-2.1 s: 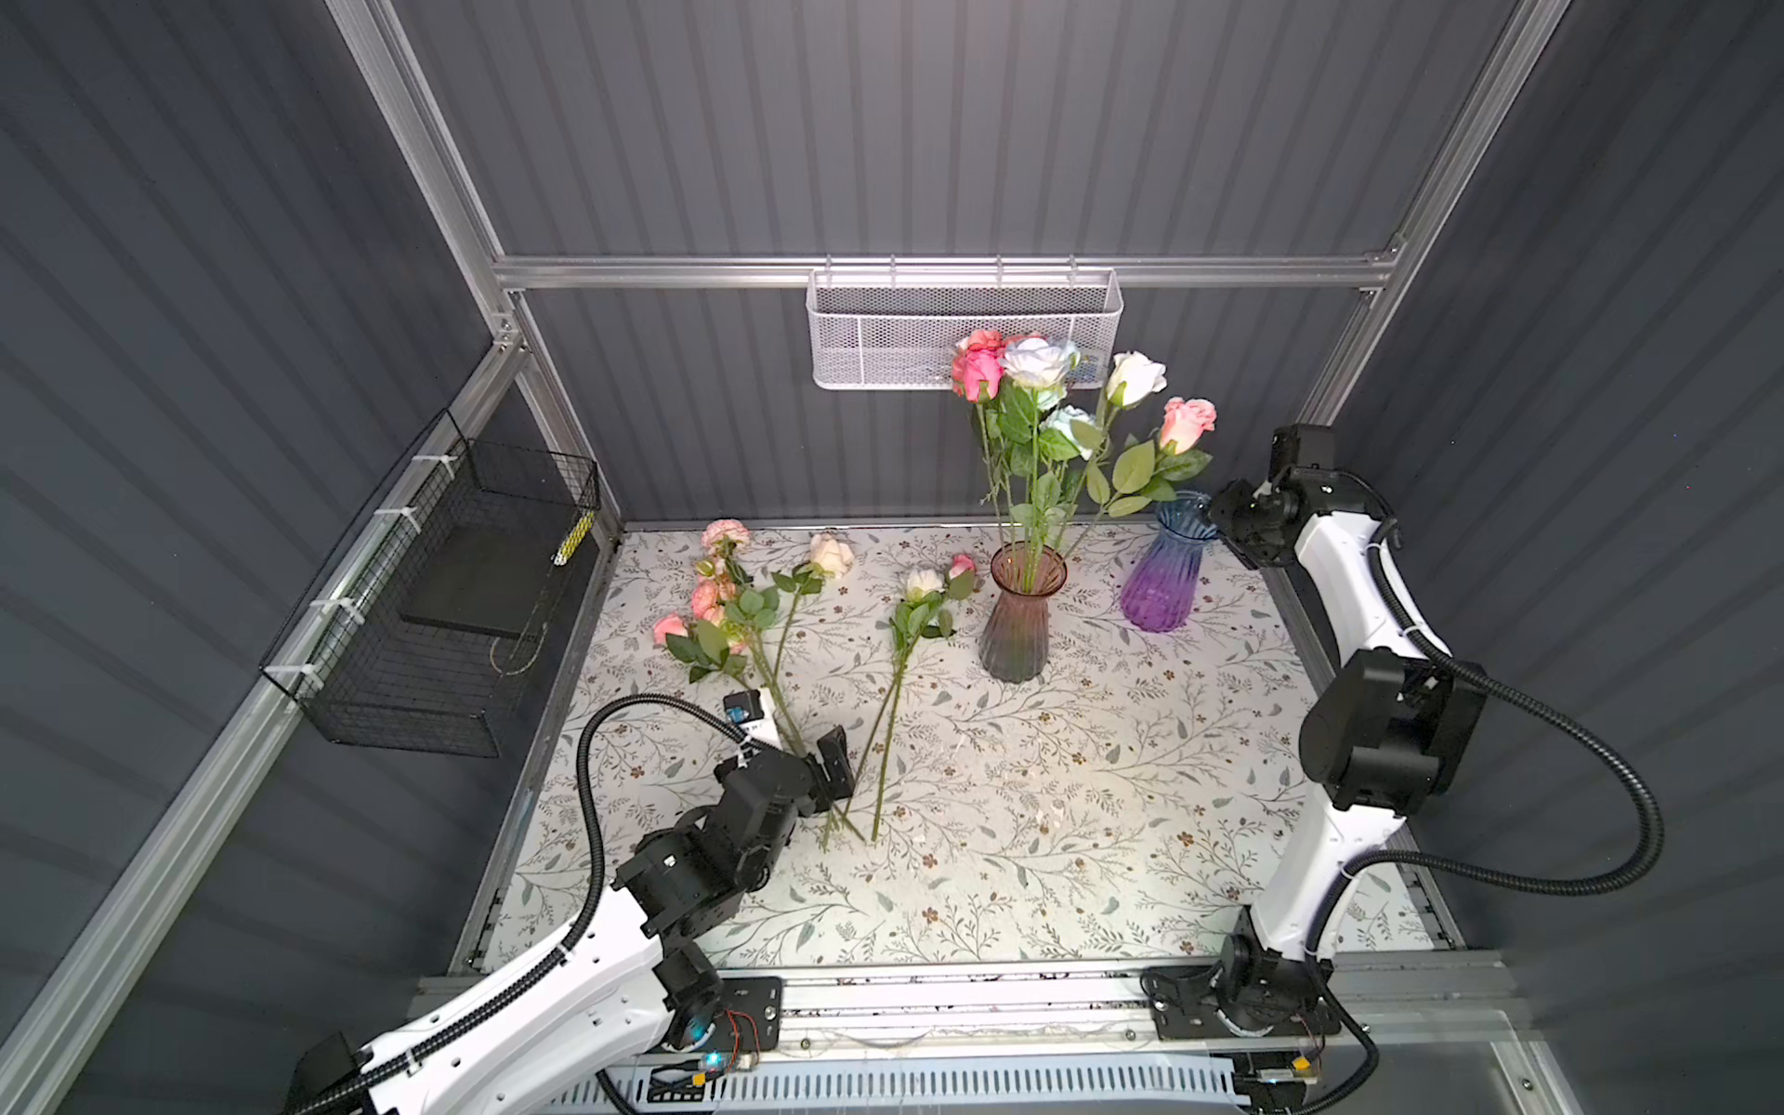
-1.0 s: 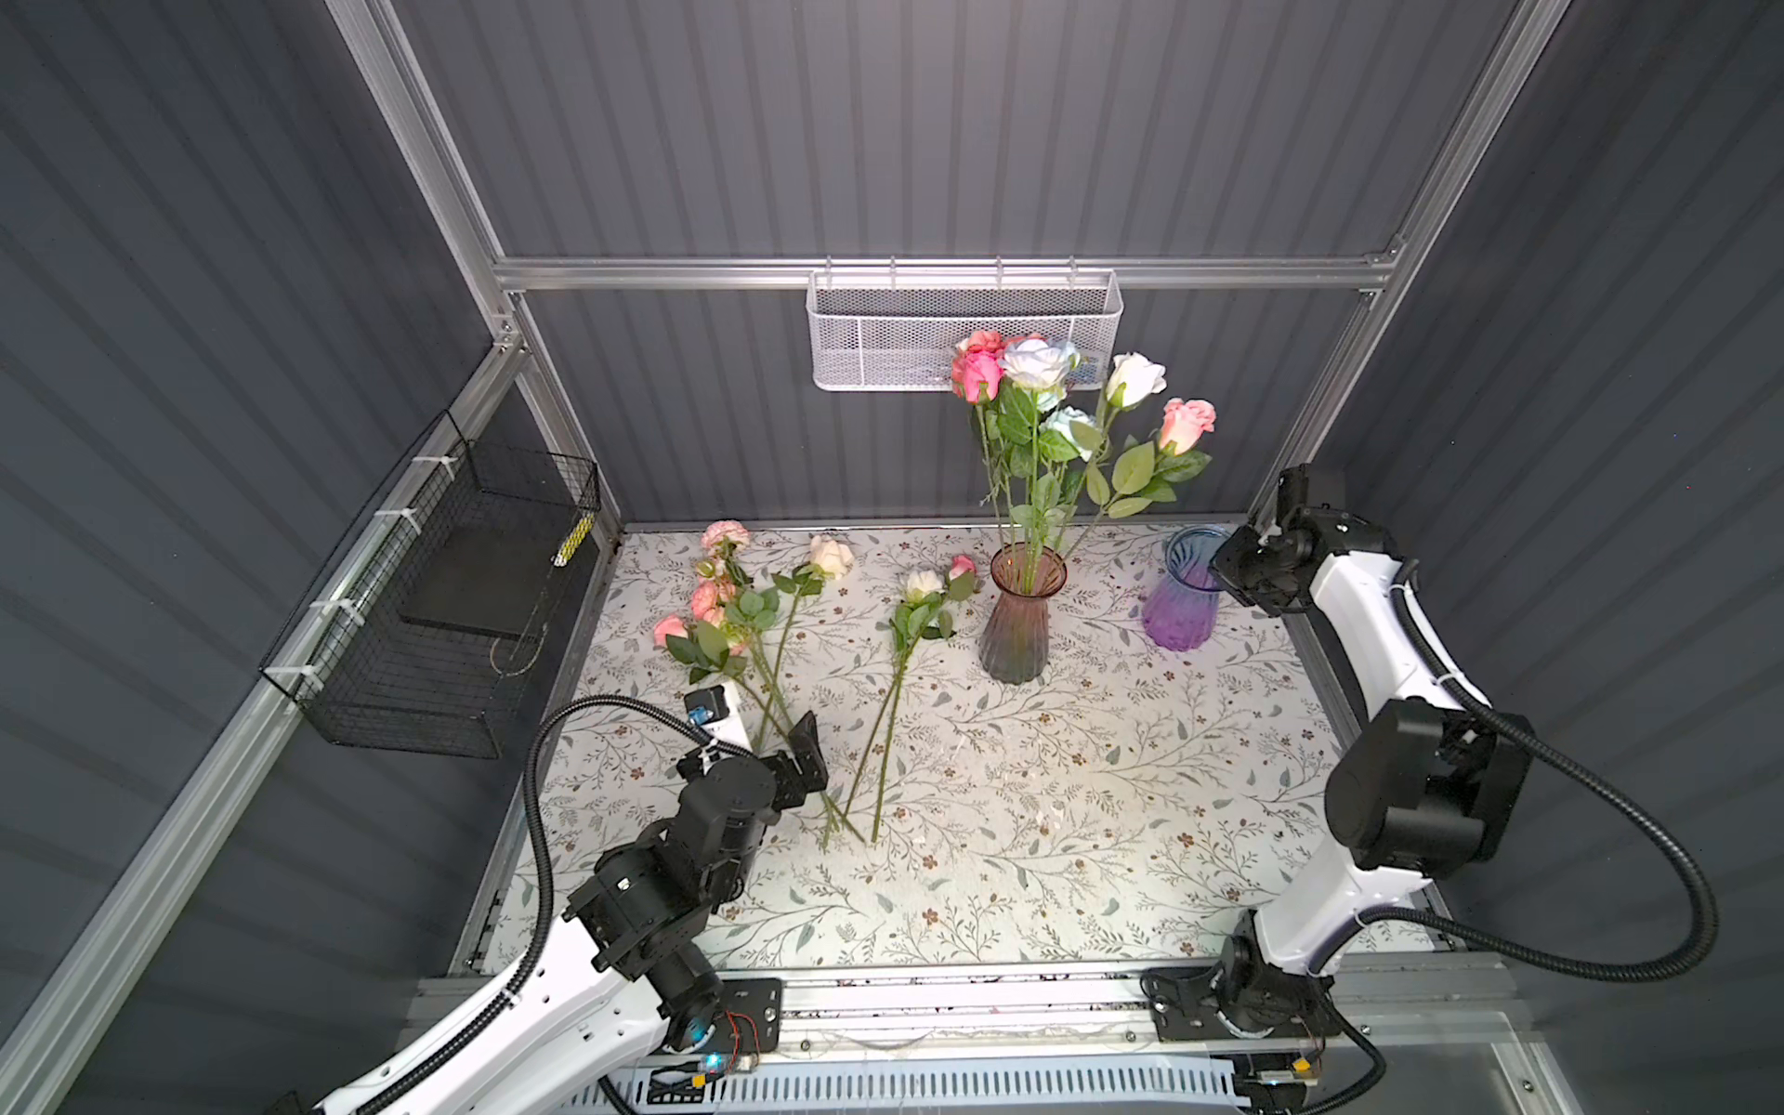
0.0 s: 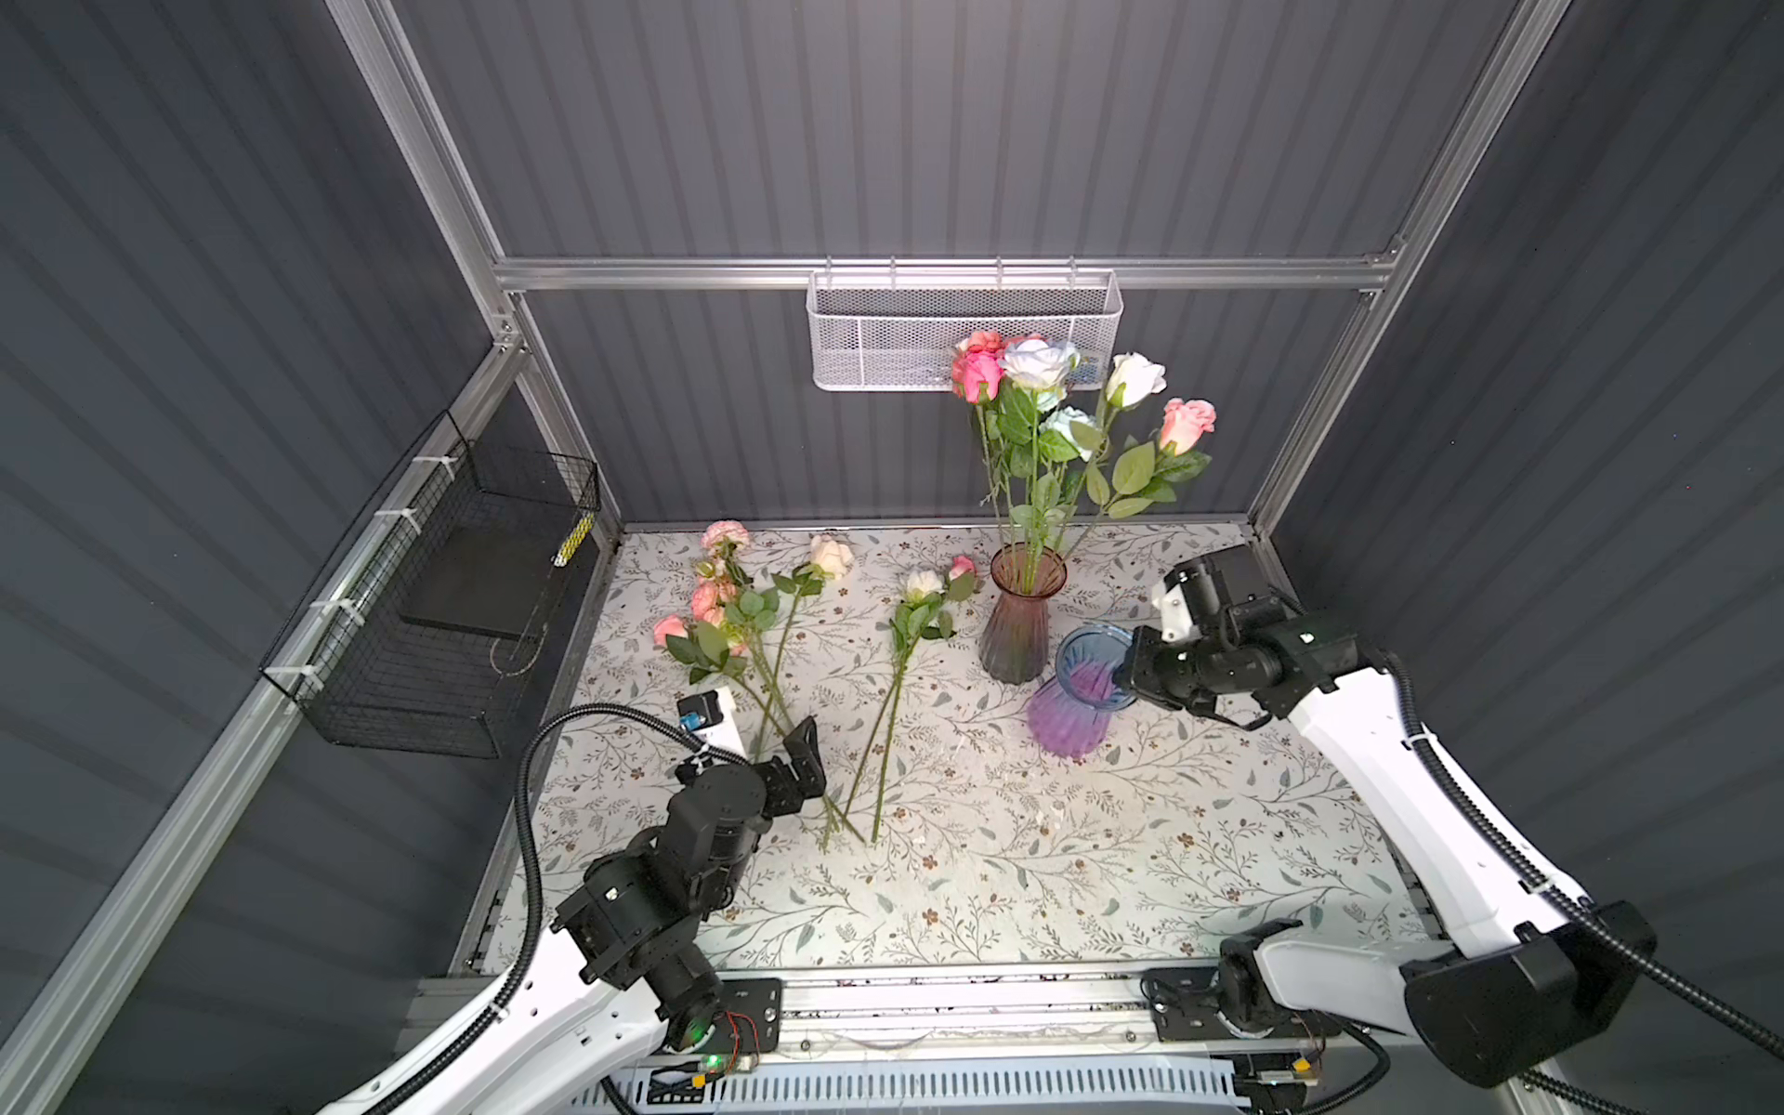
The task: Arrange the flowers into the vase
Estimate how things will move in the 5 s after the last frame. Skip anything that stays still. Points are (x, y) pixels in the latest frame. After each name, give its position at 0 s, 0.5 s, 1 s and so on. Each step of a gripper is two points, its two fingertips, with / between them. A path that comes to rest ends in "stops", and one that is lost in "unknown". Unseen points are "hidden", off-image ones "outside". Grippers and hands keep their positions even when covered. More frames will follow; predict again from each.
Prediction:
blue and purple glass vase: (1081, 694) (990, 722) (980, 708) stops
robot's left gripper: (738, 738)/(813, 723) (741, 745)/(814, 729) (750, 749)/(823, 735) (764, 729)/(840, 720) (741, 693)/(790, 671) (774, 639)/(805, 628) (769, 658)/(801, 650) (766, 670)/(798, 662) (780, 676)/(793, 672) (779, 653)/(792, 649) (779, 685)/(790, 683)
robot's right gripper: (1114, 677)/(1121, 679) (1015, 694)/(1022, 695) (1005, 679)/(1012, 680) (989, 664)/(1019, 670) (1094, 638)/(1117, 638) (1082, 704)/(1100, 705) stops

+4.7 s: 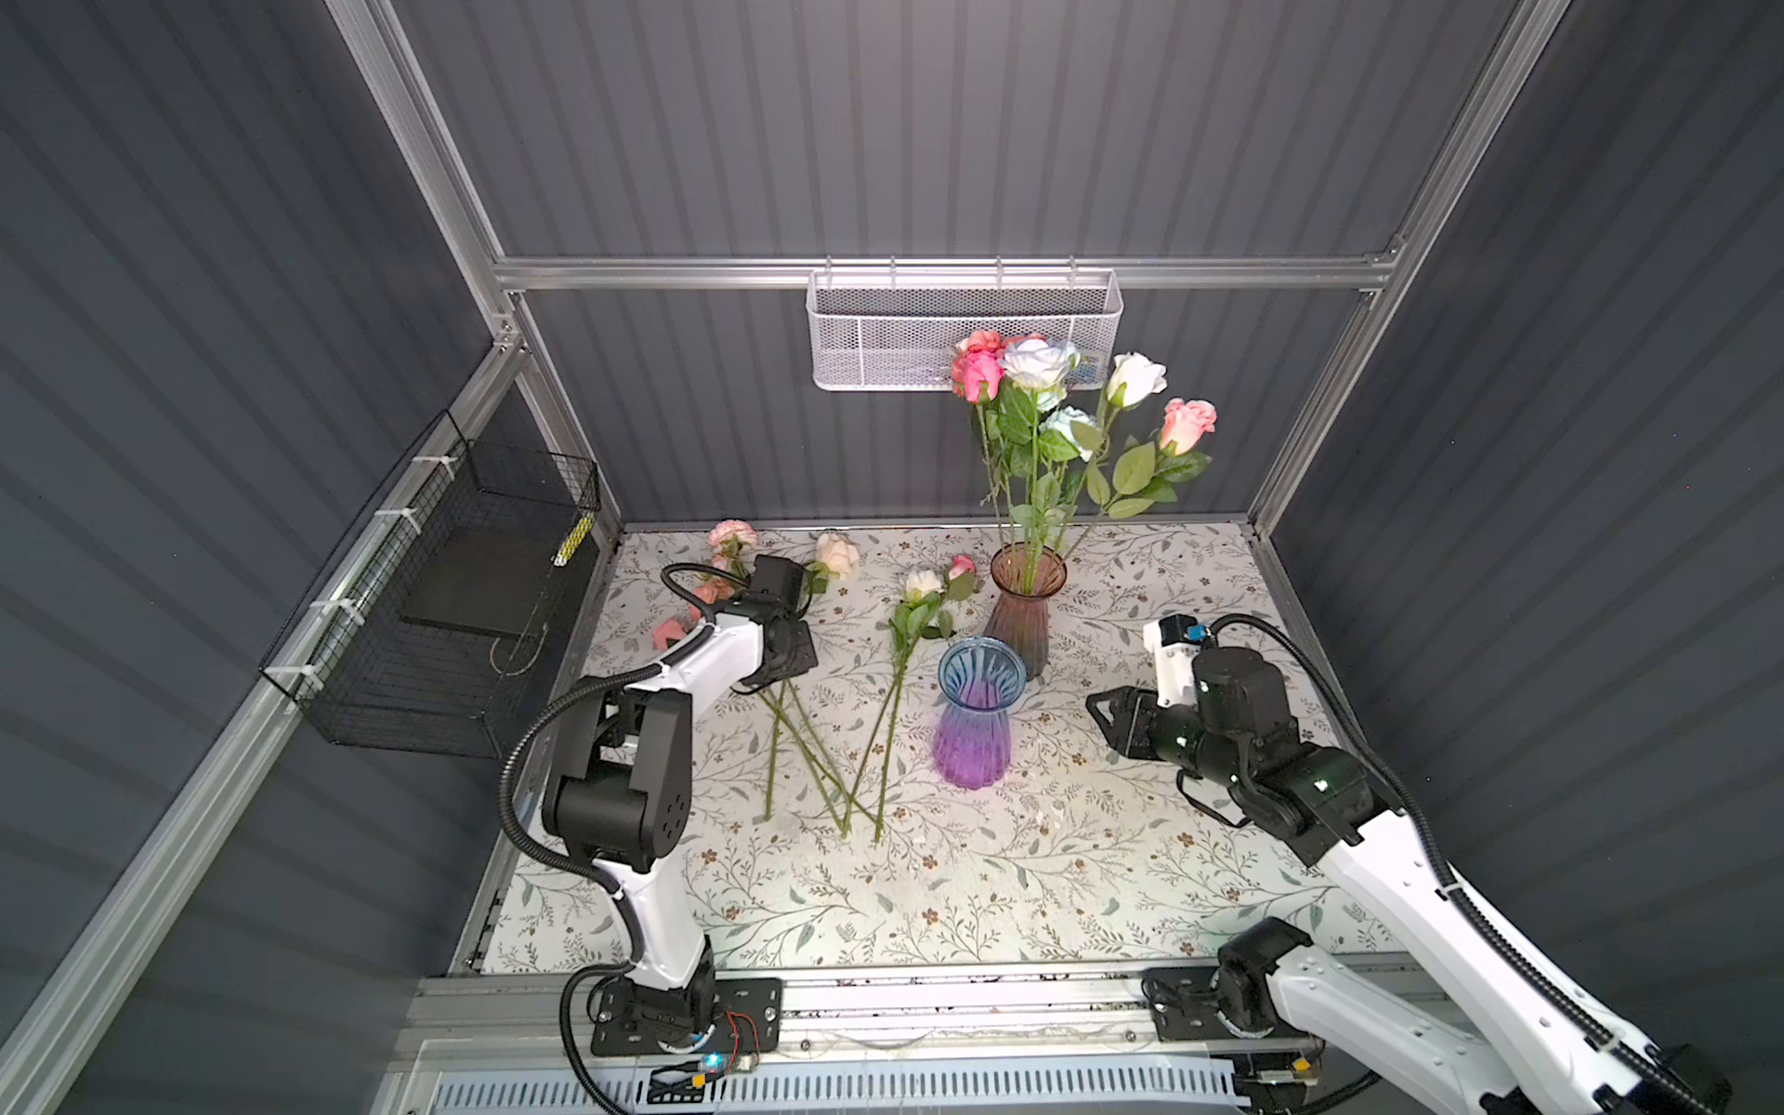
light pink peony stem: (769, 644) (780, 636) (769, 580) (811, 364) (946, 278) (1030, 405) (1024, 484) stops
robot's left gripper: (775, 665)/(793, 661) (783, 681)/(787, 681) (784, 631)/(787, 630) (832, 531)/(835, 531) (990, 440)/(994, 442) (1006, 570)/(1009, 572) (991, 609)/(1005, 618) (978, 609)/(999, 622) (885, 585)/(936, 602) (735, 661)/(770, 646) (746, 667)/(768, 656)

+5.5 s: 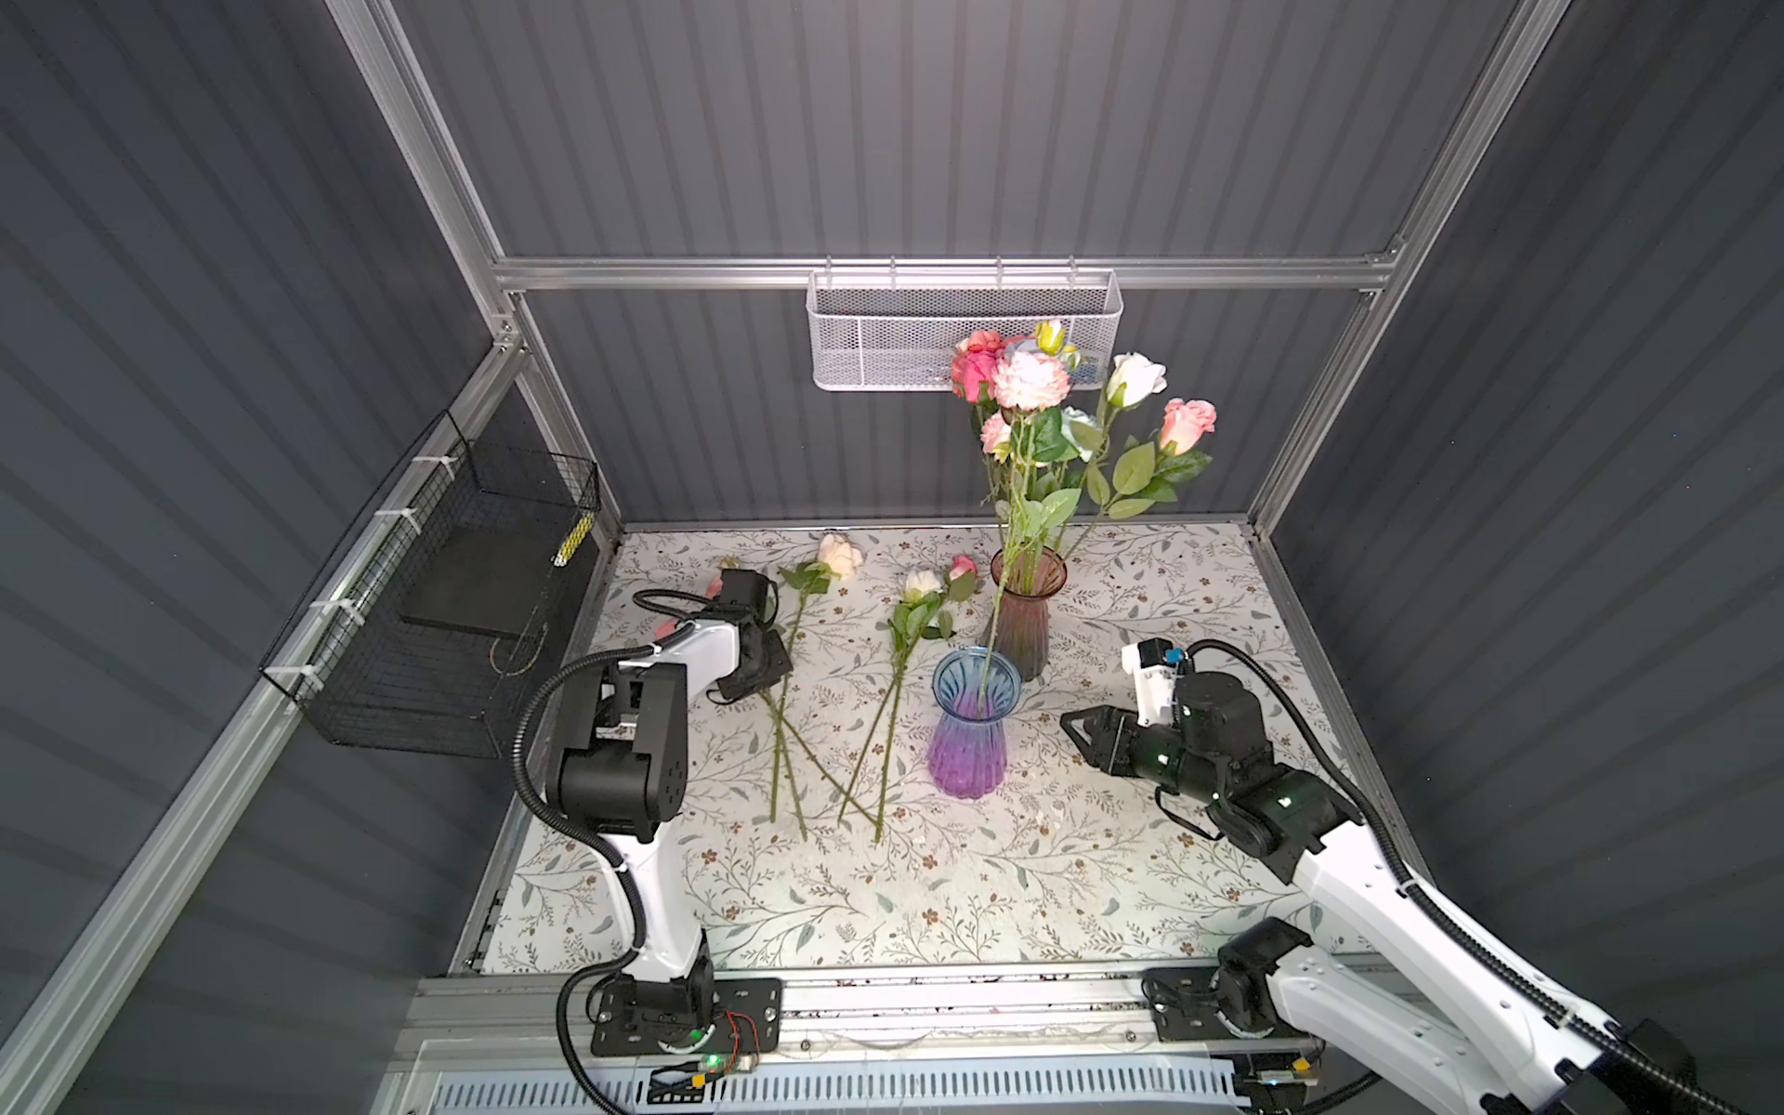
coral peony stem: (755, 663) (762, 615) (796, 541) (885, 467) (973, 413) (1016, 435) (1033, 524) (1028, 572) stops
robot's left gripper: (761, 678)/(769, 674) (774, 659)/(776, 658) (809, 583)/(812, 583) (884, 537)/(887, 538) (1004, 504)/(1006, 507) (1023, 495)/(1026, 498) (1024, 596)/(1026, 598) (1016, 607)/(1025, 616) (990, 596)/(1018, 623) (860, 619)/(924, 643) (747, 678)/(782, 662)

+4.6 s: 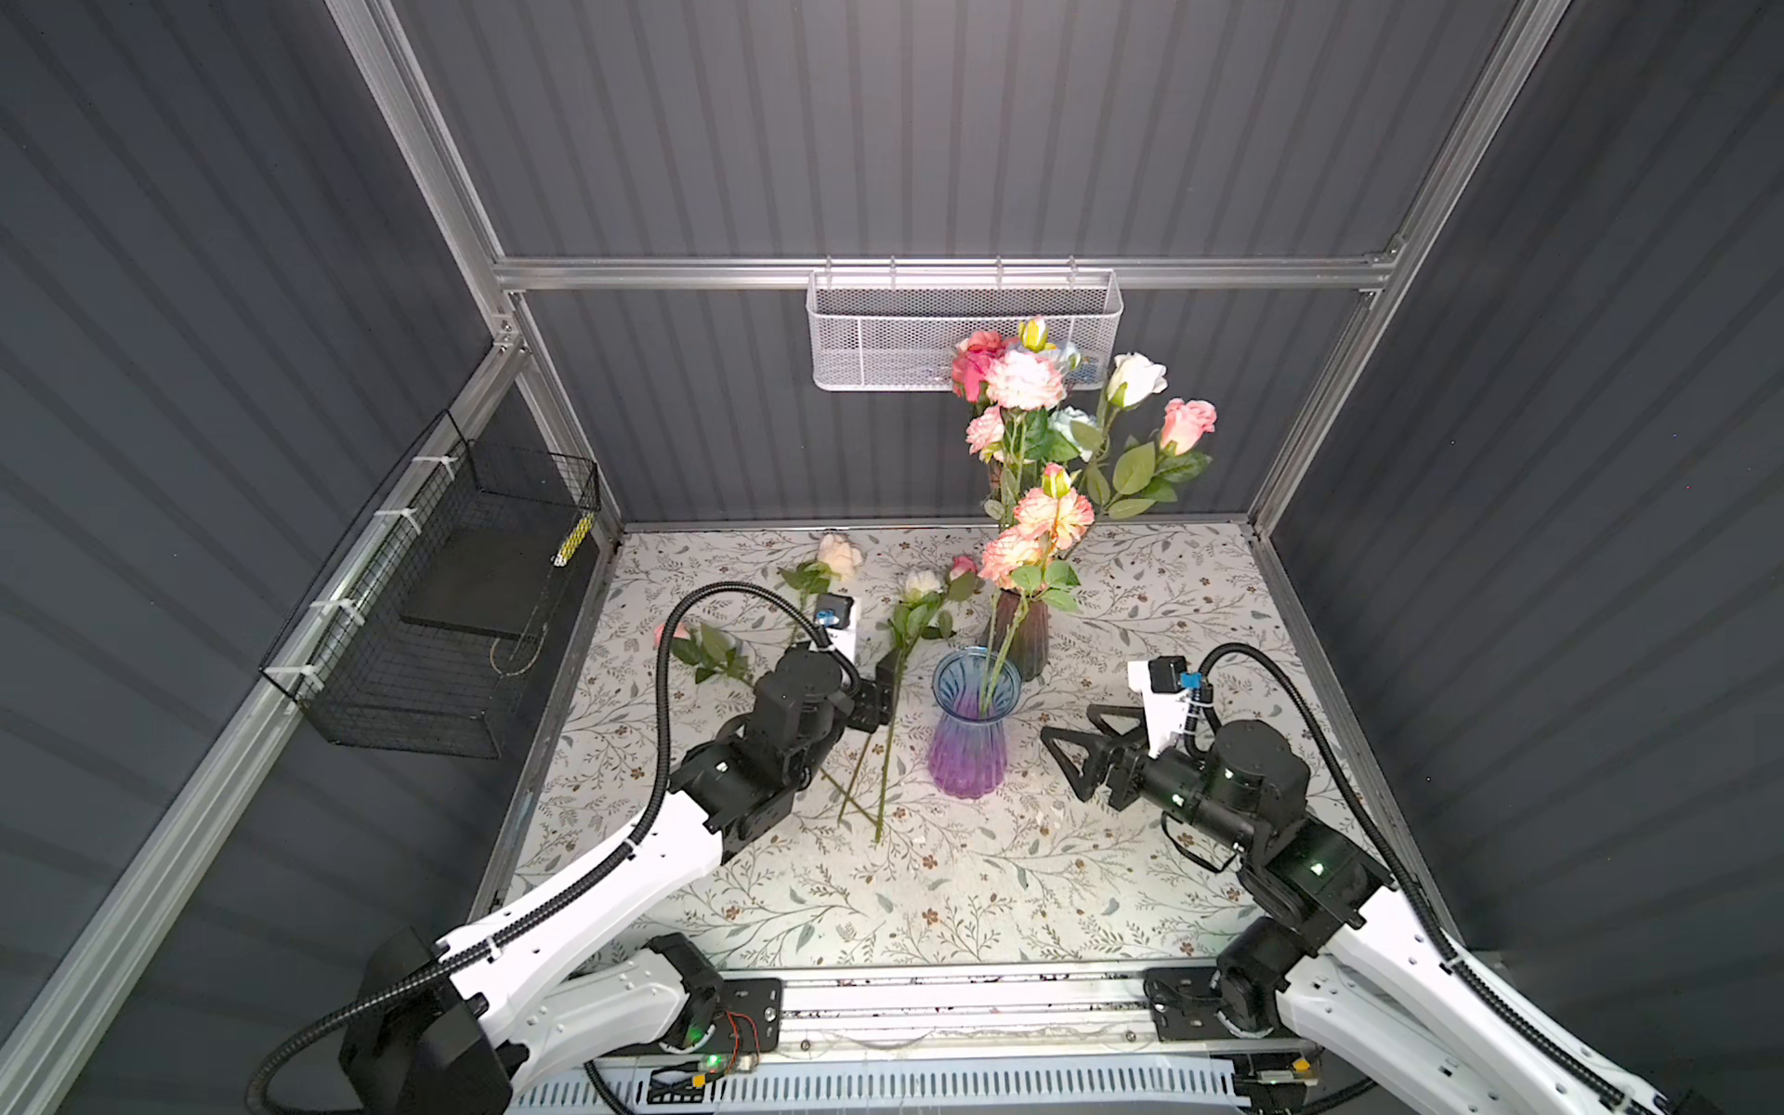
pink rose stem: (755, 697) (755, 697) (755, 697) (755, 697) (754, 691) (751, 677) (754, 609) (793, 496) (911, 421) (976, 463) (959, 549)
robot's left gripper: (834, 638)/(891, 651) (745, 681)/(780, 661) (753, 703)/(772, 685) (759, 708)/(770, 697) (761, 701)/(763, 699) (755, 672)/(757, 670) (753, 621)/(756, 619) (812, 530)/(814, 531) (938, 483)/(940, 485) (989, 515)/(992, 517) (970, 592)/(972, 593)
robot's right gripper: (1043, 732)/(1085, 711) (1046, 740)/(1066, 729) (1044, 744)/(1061, 735) (1040, 748)/(1057, 739) (1041, 747)/(1058, 738) (1043, 747)/(1060, 738) (1027, 755)/(1049, 742) (1033, 726)/(1076, 714) (1048, 710)/(1095, 703) (1065, 713)/(1112, 707) (1061, 716)/(1110, 711)

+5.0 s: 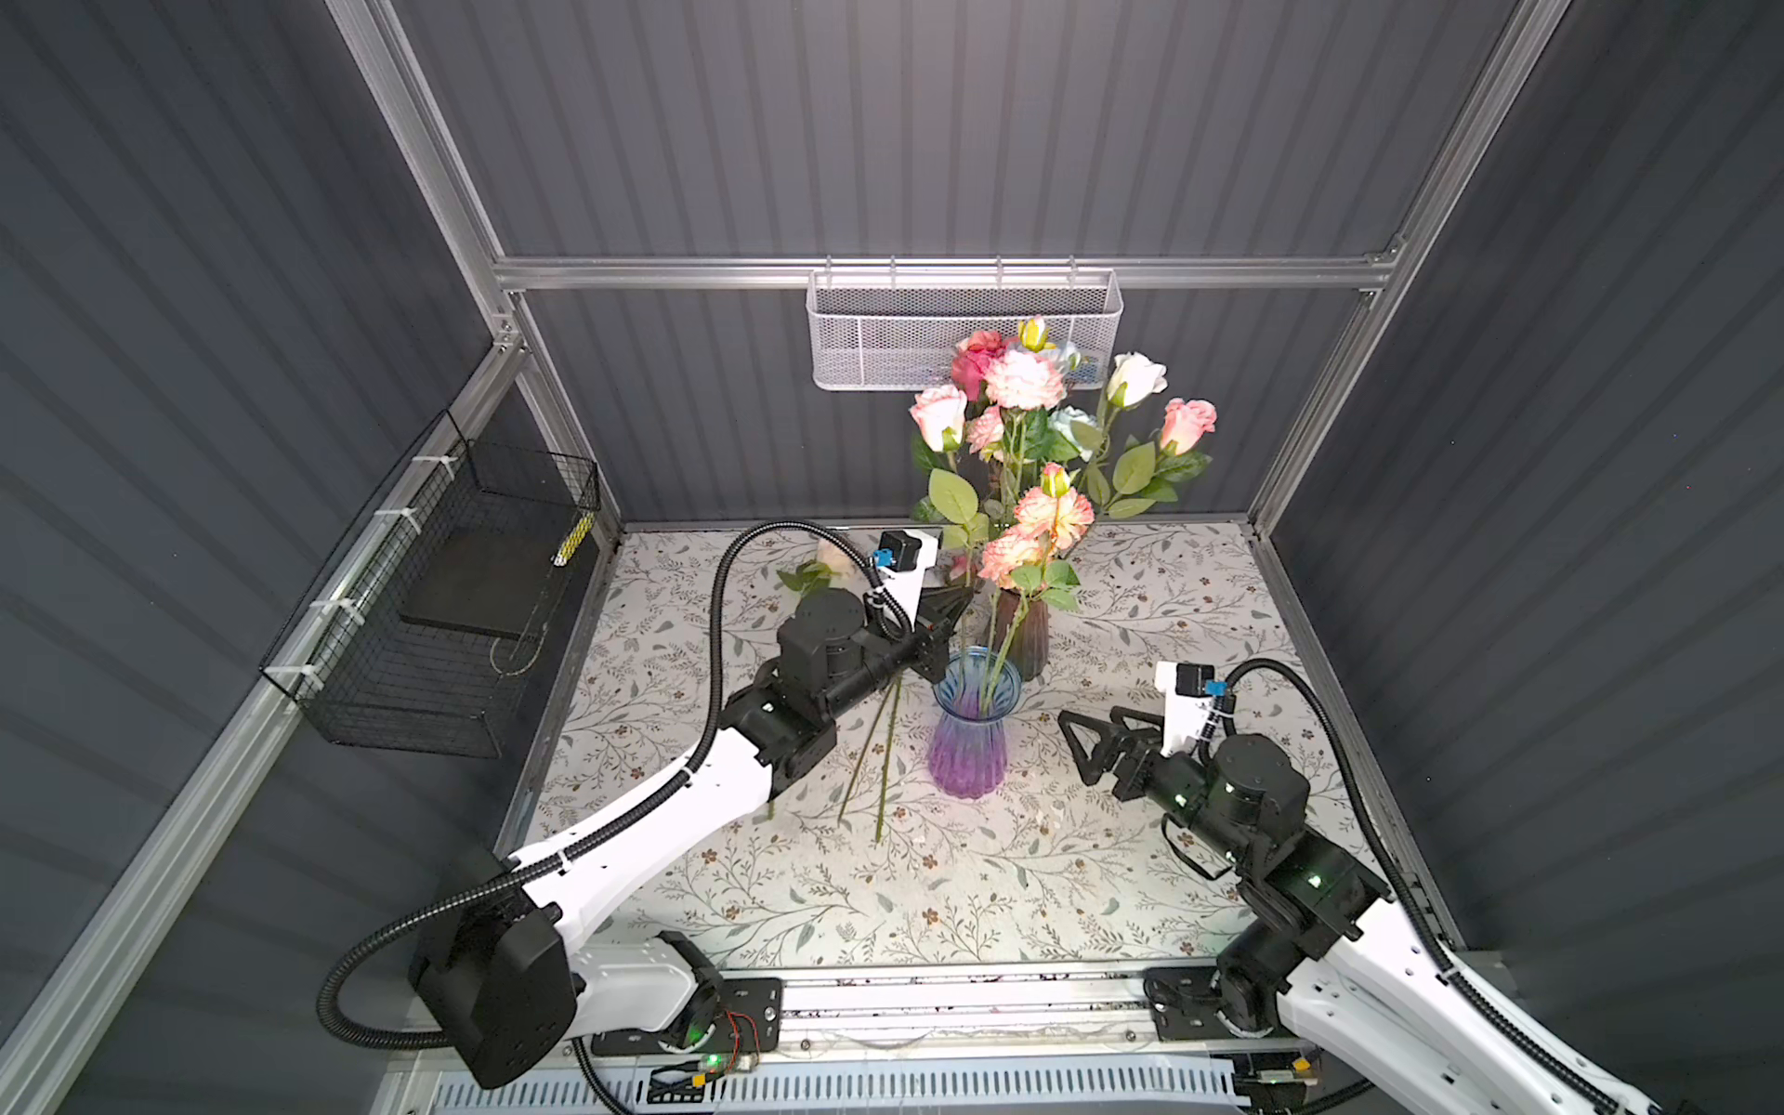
cream rose stem: (797, 647) (797, 647) (797, 647) (797, 647) (797, 647) (797, 647) (797, 647) (797, 647) (800, 649) (794, 636) (769, 580)
robot's left gripper: (970, 592)/(972, 593) (958, 596)/(965, 599) (943, 600)/(962, 608) (849, 595)/(900, 604) (781, 675)/(818, 670) (780, 604)/(807, 597) (789, 619)/(808, 617) (798, 620)/(804, 619) (793, 626)/(795, 625) (781, 612)/(784, 612) (767, 586)/(769, 586)
robot's right gripper: (1061, 716)/(1110, 711) (1061, 717)/(1110, 713) (1064, 716)/(1112, 712) (1065, 715)/(1113, 712) (1044, 712)/(1086, 709) (1033, 710)/(1076, 708) (1049, 716)/(1094, 715) (1051, 719)/(1097, 718) (1051, 719)/(1097, 718) (1034, 725)/(1074, 717) (1030, 737)/(1059, 722)

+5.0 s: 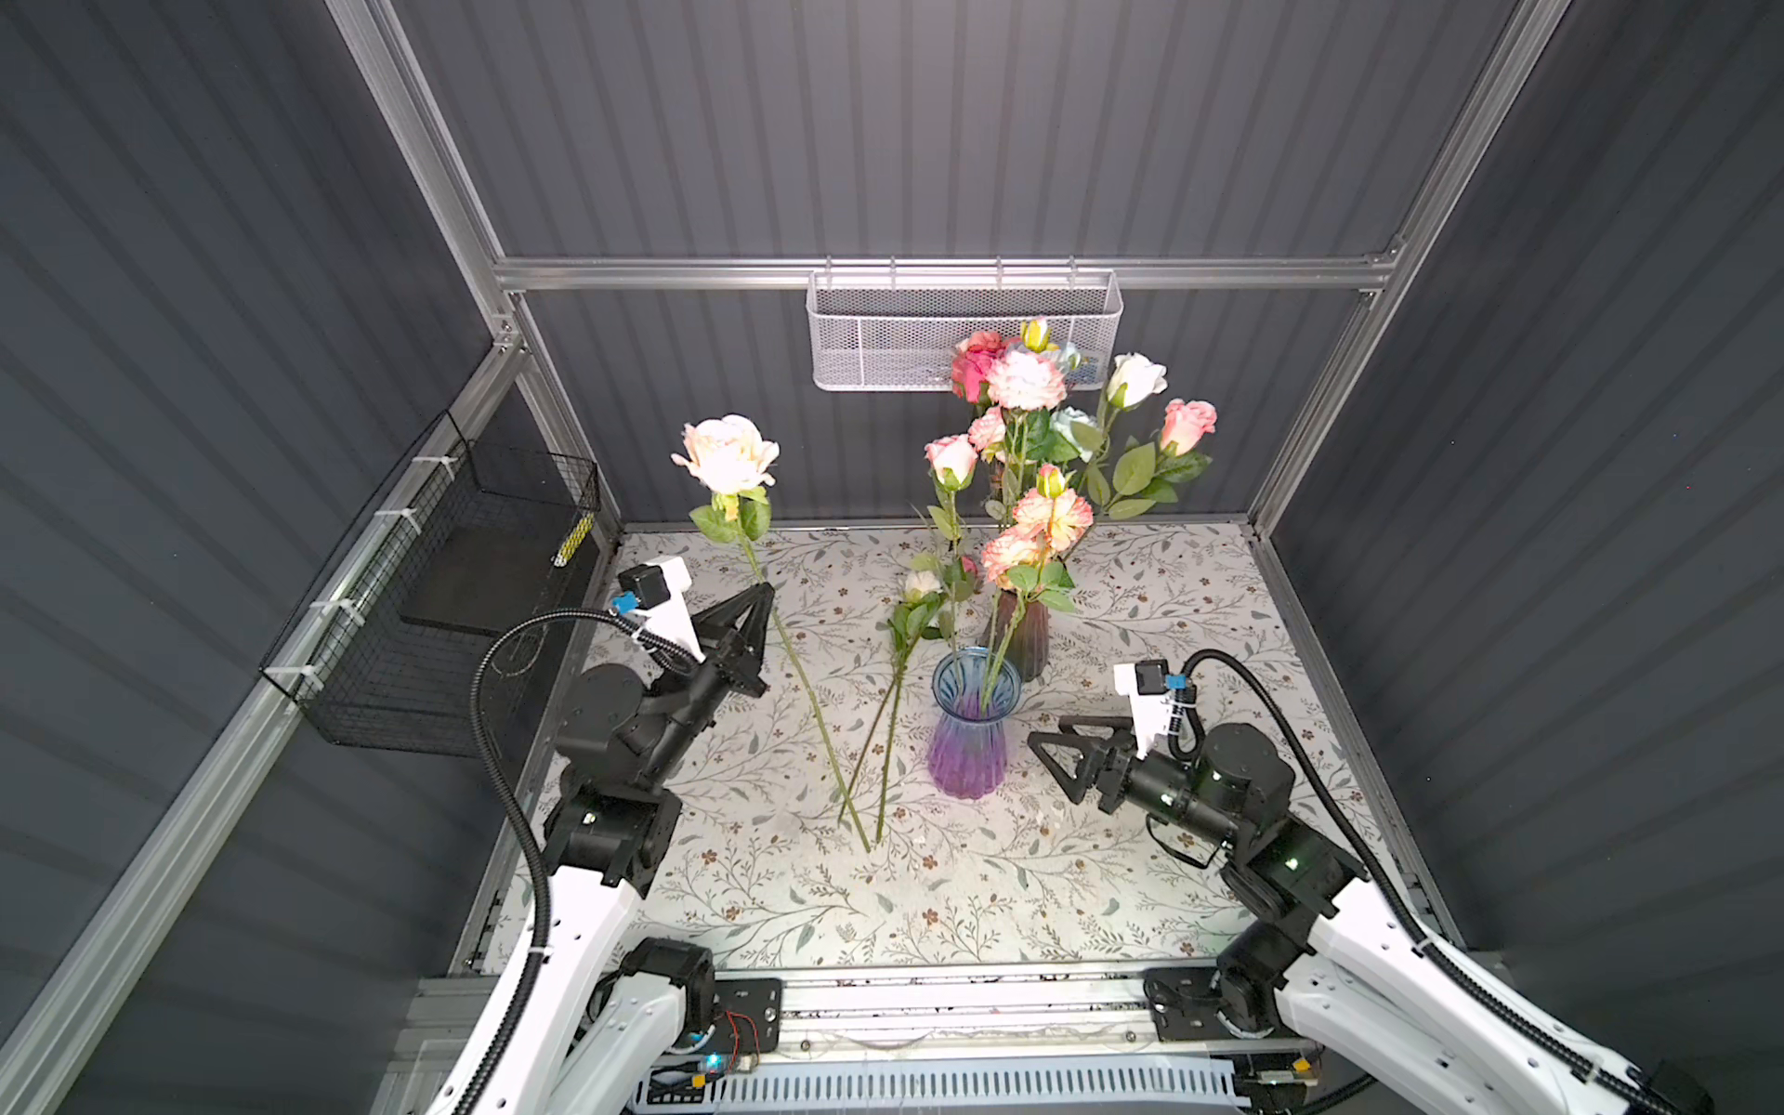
cream rose stem: (769, 580) (764, 491) (856, 415) (915, 473) (954, 521) (971, 560) (994, 587) stops
robot's left gripper: (767, 586)/(769, 586) (775, 502)/(777, 503) (872, 431)/(874, 433) (938, 461)/(941, 463) (946, 533)/(948, 534) (953, 547)/(959, 551) (954, 568)/(968, 576) (884, 576)/(922, 594) (817, 665)/(852, 662) (882, 694)/(892, 694) (896, 695)/(911, 695)
robot's right gripper: (1030, 737)/(1059, 722) (1034, 712)/(1064, 701) (1038, 708)/(1071, 695) (1055, 715)/(1091, 699) (1050, 716)/(1088, 703) (1050, 716)/(1087, 703) (1050, 716)/(1086, 704) (1052, 717)/(1088, 705) (1049, 719)/(1086, 712) (1059, 728)/(1099, 729) (1063, 742)/(1105, 745)

